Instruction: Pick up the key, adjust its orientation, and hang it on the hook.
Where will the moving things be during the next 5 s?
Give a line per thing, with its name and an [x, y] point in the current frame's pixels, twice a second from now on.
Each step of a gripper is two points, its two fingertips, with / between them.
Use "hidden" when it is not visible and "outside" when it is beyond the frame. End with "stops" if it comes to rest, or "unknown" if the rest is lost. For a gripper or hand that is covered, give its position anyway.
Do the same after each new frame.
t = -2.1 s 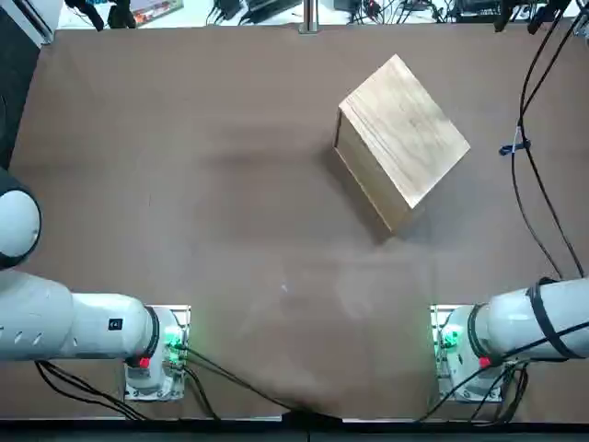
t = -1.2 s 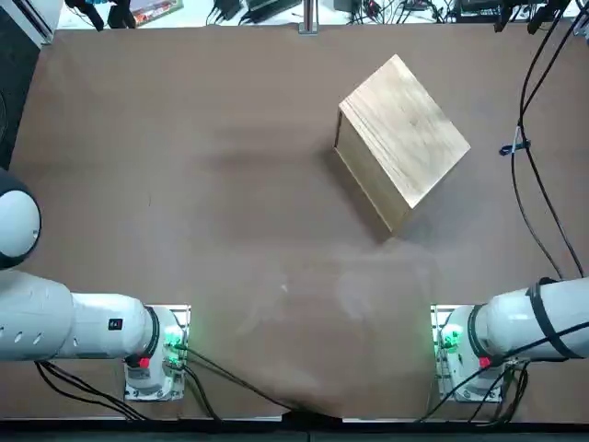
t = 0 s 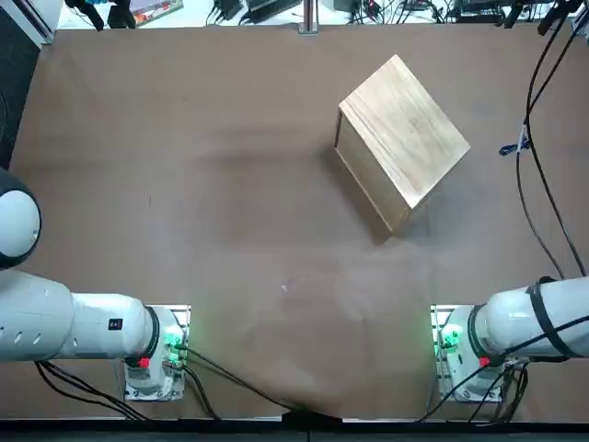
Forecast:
right gripper: [507, 28]/[540, 34] [522, 29]/[549, 45] [536, 31]/[558, 56] [549, 37]/[567, 67] [545, 56]/[561, 84] [530, 89]/[544, 115] [517, 114]/[530, 140] [505, 134]/[517, 158] [500, 140]/[514, 165] [499, 142]/[514, 167] [500, 145]/[514, 166]

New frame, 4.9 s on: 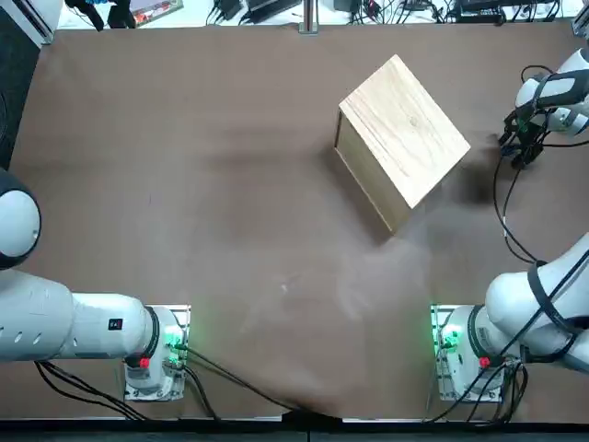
key with blue cord: [515, 146] [512, 146] [510, 146] [511, 141] [514, 115] [513, 95] [502, 92] [491, 88] [476, 84] [464, 75] [456, 68]
right gripper: [500, 144]/[514, 168] [503, 152]/[509, 159] [504, 154]/[507, 157] [503, 150]/[507, 154] [506, 125]/[509, 128] [506, 106]/[510, 109] [496, 102]/[500, 105] [486, 98]/[489, 101] [477, 96]/[480, 99] [472, 89]/[476, 92] [467, 80]/[472, 83]

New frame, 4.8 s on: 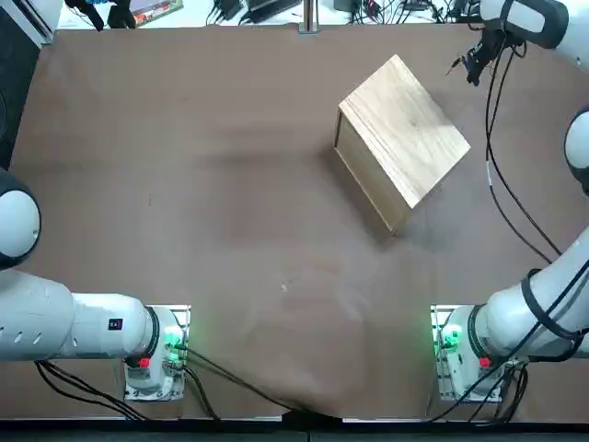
key with blue cord: [460, 69] [448, 66] [437, 64] [427, 65] [421, 66] [417, 71] [415, 74] [414, 74] [415, 76] stops
right gripper: [471, 82]/[476, 86] [459, 76]/[465, 79] [448, 73]/[454, 75] [438, 73]/[443, 75] [431, 75]/[434, 76] [425, 79]/[428, 81] [421, 82]/[425, 83] stops

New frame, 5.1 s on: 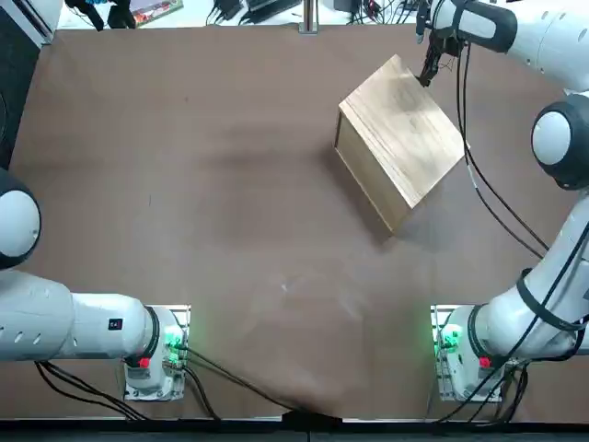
right gripper: [421, 86]/[424, 87] [421, 87]/[425, 87] [422, 88]/[426, 89] [422, 89]/[426, 91] [422, 89]/[426, 91] [422, 89]/[427, 91] [421, 85]/[426, 89] [426, 72]/[427, 91] [427, 68]/[425, 90] [440, 55]/[437, 75] [453, 41]/[448, 61]

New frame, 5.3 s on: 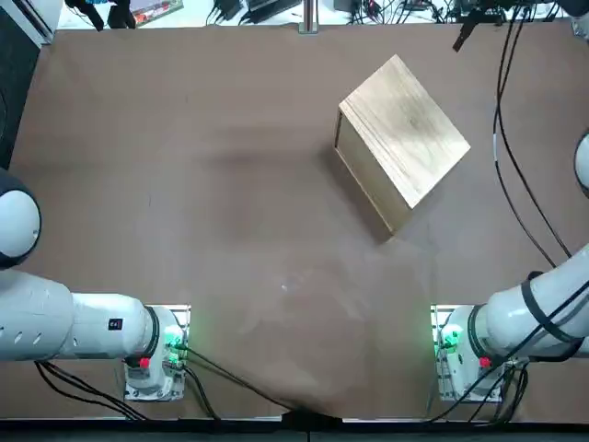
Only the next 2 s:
right gripper: [462, 32]/[456, 51] [478, 35]/[490, 39] [493, 37]/[524, 28] [499, 29]/[534, 25] [500, 26]/[537, 26]

